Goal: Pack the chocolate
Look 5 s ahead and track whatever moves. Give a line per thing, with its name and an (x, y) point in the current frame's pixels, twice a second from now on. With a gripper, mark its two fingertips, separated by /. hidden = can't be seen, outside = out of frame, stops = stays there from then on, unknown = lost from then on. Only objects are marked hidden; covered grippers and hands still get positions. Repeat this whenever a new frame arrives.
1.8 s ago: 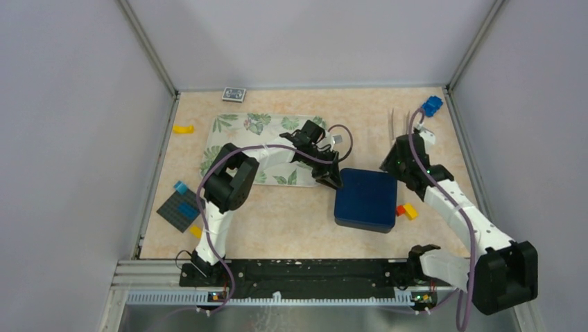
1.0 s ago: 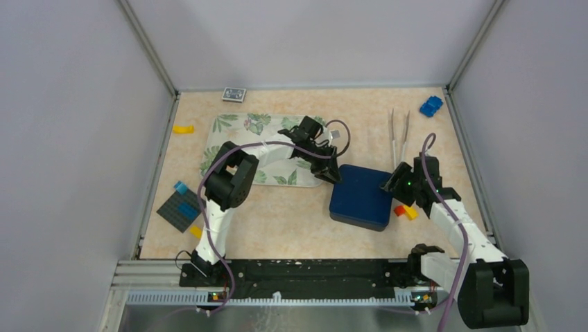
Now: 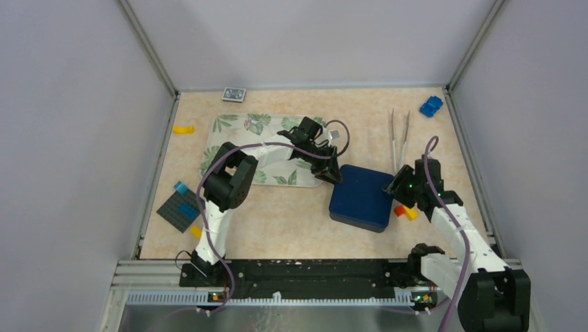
robot's right gripper: (384, 188)/(393, 195) (384, 189)/(395, 197) (384, 189)/(396, 197) (384, 189)/(397, 198) (385, 190)/(398, 199) (385, 190)/(398, 200) (385, 190)/(398, 199) (387, 191)/(404, 202) (385, 164)/(404, 175) (372, 162)/(389, 171) (359, 157)/(376, 165)

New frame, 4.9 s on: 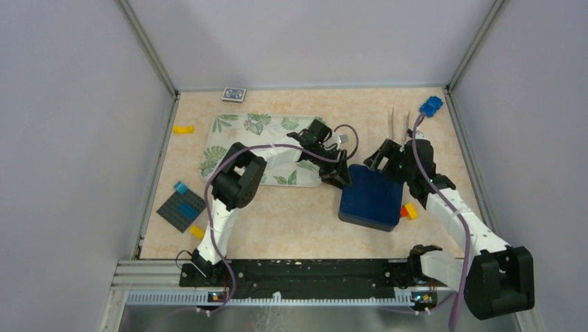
dark blue square tin box: (371, 197) (371, 197) (368, 194) (364, 190) (364, 190) (364, 190) (364, 190) (362, 203) stops
robot's left gripper: (344, 187)/(351, 185) (343, 187)/(351, 185) (341, 183)/(349, 181) (337, 156)/(344, 156) (352, 150)/(357, 152) (352, 163)/(355, 164) (353, 143)/(357, 145) (352, 157)/(355, 158) (323, 125)/(330, 126) (270, 131)/(281, 130) (265, 138)/(276, 138)
robot's right gripper: (365, 161)/(382, 170) (346, 163)/(355, 168) (361, 144)/(376, 151) (384, 155)/(396, 161) (385, 156)/(396, 162) (386, 158)/(397, 164) (388, 157)/(400, 163) (387, 163)/(399, 169) (351, 164)/(362, 165) (336, 161)/(342, 161) (331, 176)/(334, 176)

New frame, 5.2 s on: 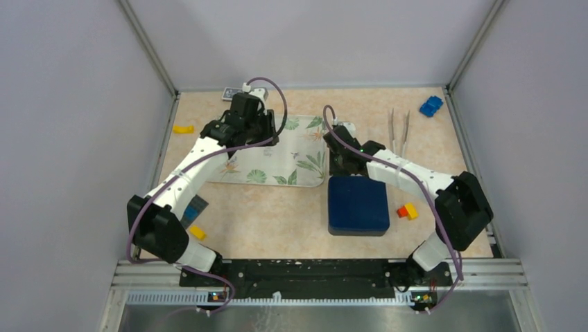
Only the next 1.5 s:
robot's left gripper: (267, 140)/(278, 139) (272, 150)/(282, 150) (268, 160)/(278, 159) (257, 151)/(279, 150)
robot's right gripper: (332, 171)/(336, 171) (355, 172)/(361, 172) (358, 208)/(363, 209) (349, 157)/(375, 162)

